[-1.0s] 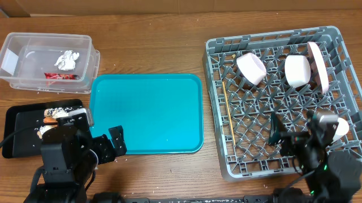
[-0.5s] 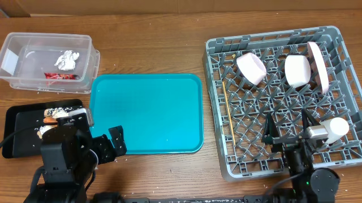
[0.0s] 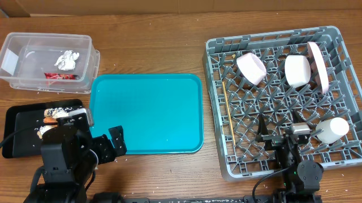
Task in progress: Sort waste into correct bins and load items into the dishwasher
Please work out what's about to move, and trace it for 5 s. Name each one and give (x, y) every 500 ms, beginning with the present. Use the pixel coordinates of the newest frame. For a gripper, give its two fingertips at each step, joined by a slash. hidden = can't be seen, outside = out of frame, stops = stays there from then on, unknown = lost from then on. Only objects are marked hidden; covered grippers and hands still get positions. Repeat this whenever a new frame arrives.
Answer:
robot's left gripper: (89, 137)/(121, 128) (89, 137)/(121, 128) (89, 137)/(121, 128) (89, 140)/(120, 132) (93, 120)/(122, 117) (95, 119)/(126, 118) stops

